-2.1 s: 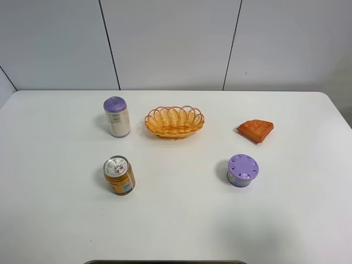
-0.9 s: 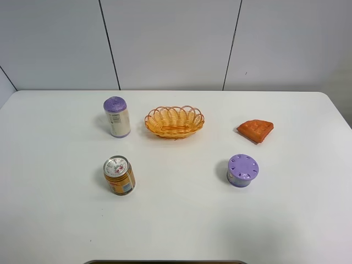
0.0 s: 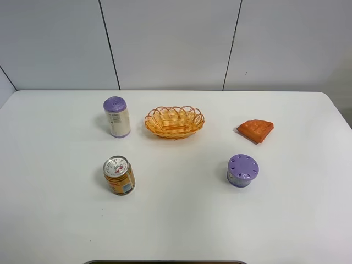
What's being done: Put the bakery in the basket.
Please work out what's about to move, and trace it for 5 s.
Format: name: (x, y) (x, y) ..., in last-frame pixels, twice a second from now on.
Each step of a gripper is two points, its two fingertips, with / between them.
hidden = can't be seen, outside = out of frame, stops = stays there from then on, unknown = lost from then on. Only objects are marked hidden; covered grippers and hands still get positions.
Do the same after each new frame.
black robot gripper: outside outside outside outside (345, 96)/(349, 87) (343, 93)/(348, 84) (324, 99)/(329, 91) (287, 117)/(291, 109) (264, 131)/(269, 120) (255, 135)/(261, 120) (252, 143)/(259, 125)

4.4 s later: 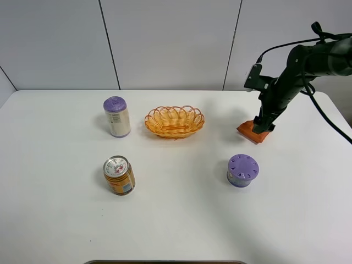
orange-brown waffle wedge: (255, 131) (255, 131) (255, 131) (254, 131) (256, 122) (250, 95) (216, 71) (182, 76) (176, 99) (176, 110) (175, 115)
black robot gripper: (256, 132)/(262, 118) (253, 142)/(260, 124) (251, 146)/(259, 127) (252, 144)/(257, 130) (254, 133)/(259, 122) (245, 108)/(251, 96) (207, 88)/(215, 74) (169, 90)/(180, 76) (160, 108)/(172, 97) (160, 119)/(172, 108) (160, 119)/(170, 108)

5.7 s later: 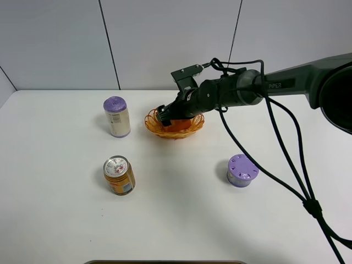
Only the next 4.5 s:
black robot gripper: (159, 119)/(168, 108) (166, 86)/(174, 75) (172, 53)/(180, 42) outside outside outside outside outside outside outside

